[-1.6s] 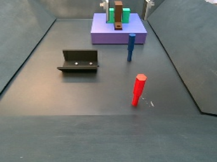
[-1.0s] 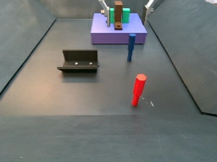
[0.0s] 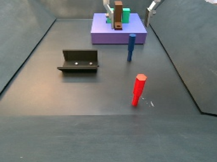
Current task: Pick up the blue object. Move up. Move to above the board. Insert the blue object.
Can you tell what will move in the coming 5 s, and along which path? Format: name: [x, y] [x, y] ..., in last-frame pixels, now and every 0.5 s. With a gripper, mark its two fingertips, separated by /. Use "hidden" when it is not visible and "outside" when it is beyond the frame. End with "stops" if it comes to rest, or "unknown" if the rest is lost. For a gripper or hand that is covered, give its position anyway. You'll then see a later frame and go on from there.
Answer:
blue peg: [131, 47] [131, 47] [131, 47] [131, 47] [131, 47] [130, 47] [128, 47] [127, 47] [129, 47] [131, 32] [134, 16]
gripper: [113, 27]/[144, 25] [112, 25]/[141, 23] [112, 29]/[139, 27] [112, 33]/[137, 31] [115, 39]/[140, 37] [116, 43]/[139, 42] [122, 45]/[133, 44] [121, 45]/[132, 44] [122, 45]/[133, 44] [122, 44]/[133, 44] [123, 25]/[135, 25]

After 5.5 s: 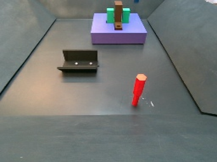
blue peg: [137, 0] hidden hidden hidden hidden hidden [116, 1] [116, 2] [116, 4] [116, 6] [116, 7]
gripper: outside outside outside outside outside outside outside outside outside [112, 4]/[119, 3] [112, 7]/[119, 6]

